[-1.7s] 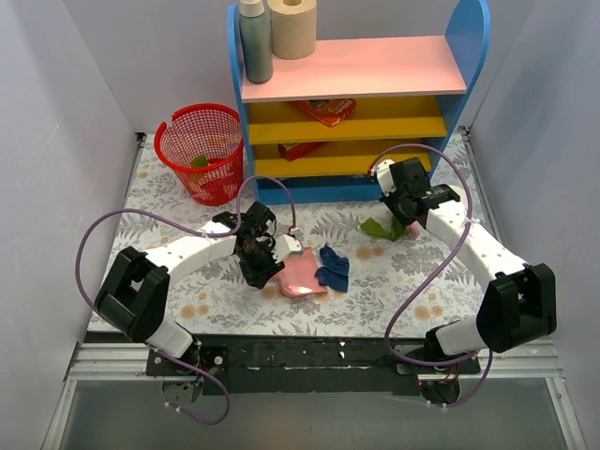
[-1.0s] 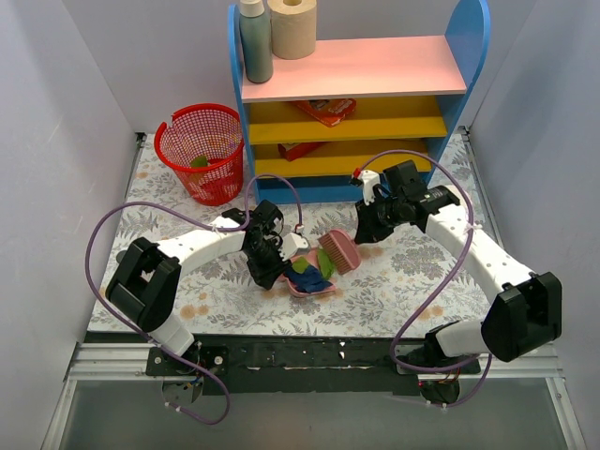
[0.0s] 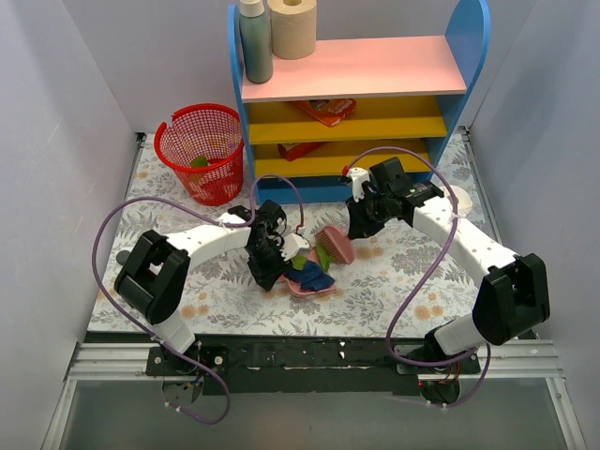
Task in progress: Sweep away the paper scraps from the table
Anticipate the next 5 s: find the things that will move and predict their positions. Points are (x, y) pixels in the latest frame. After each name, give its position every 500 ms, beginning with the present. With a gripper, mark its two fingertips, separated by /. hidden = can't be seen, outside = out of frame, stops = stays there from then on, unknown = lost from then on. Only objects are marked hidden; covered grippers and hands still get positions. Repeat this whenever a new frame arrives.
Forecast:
pink dustpan: (305, 275) (307, 271) (312, 258) (312, 254) (311, 248) (311, 234) (288, 185) (241, 164) (188, 132) (157, 107) (170, 108)
pink hand brush: (341, 241) (337, 230) (347, 220) (355, 219) (365, 220) (376, 220) (375, 222) (371, 225) (368, 227) (369, 229) (372, 232)
blue paper scrap: (309, 276) (309, 273) (314, 264) (315, 262) (314, 257) (313, 244) (291, 203) (250, 181) (198, 145) (168, 120) (179, 127)
green paper scrap: (313, 258) (309, 253) (316, 240) (319, 237) (319, 231) (319, 217) (296, 169) (251, 148) (202, 115) (178, 95) (199, 113)
robot's left gripper: (267, 283)/(270, 290) (268, 282)/(270, 290) (276, 270)/(279, 278) (278, 267)/(281, 274) (275, 269)/(278, 277) (272, 251)/(276, 259) (247, 212)/(254, 220) (202, 203)/(211, 209) (181, 185)/(191, 190) (134, 141)/(144, 145) (135, 132)/(141, 141)
robot's right gripper: (350, 235)/(351, 235) (346, 226)/(346, 225) (361, 212)/(362, 211) (366, 216)/(367, 215) (374, 214)/(375, 213) (385, 216)/(386, 215) (384, 216)/(385, 216) (379, 219)/(380, 219) (376, 218)/(377, 217) (377, 224)/(378, 224) (382, 227)/(383, 227)

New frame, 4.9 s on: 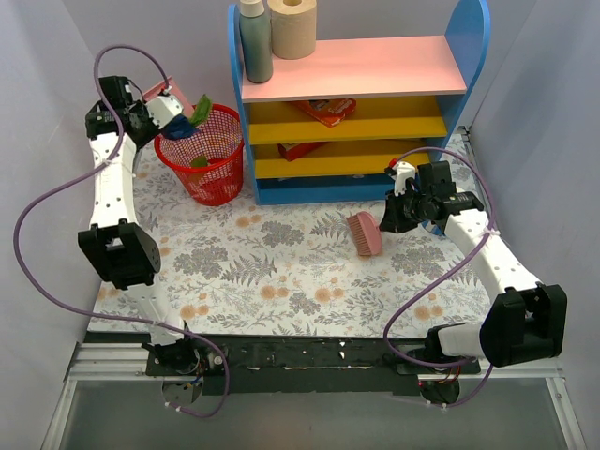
pink dustpan: (169, 109) (176, 101) (183, 94) (190, 86) (228, 149) (242, 212) (243, 246) stops
pink hand brush: (372, 232) (372, 232) (372, 232) (372, 232) (373, 209) (372, 203) (374, 219) (378, 232) (379, 241) (376, 253) (372, 263)
green paper scrap: (198, 112) (209, 123) (220, 135) (230, 146) stops
robot's left gripper: (134, 134)/(141, 142) (138, 116)/(140, 126) (112, 75)/(120, 84) (164, 128)/(173, 134) (211, 183)/(217, 189) (211, 243)/(215, 249) (212, 275)/(217, 280) (211, 271)/(217, 275) (213, 270)/(220, 275) (202, 265)/(219, 278) (201, 256)/(220, 270)
robot's right gripper: (382, 226)/(383, 226) (383, 227)/(383, 226) (382, 227)/(383, 226) (382, 227)/(383, 226) (382, 209)/(383, 209) (391, 187)/(392, 187) (382, 236)/(382, 234) (385, 236)/(385, 235) (388, 249)/(388, 248) (381, 268)/(382, 261) (375, 291)/(375, 269)

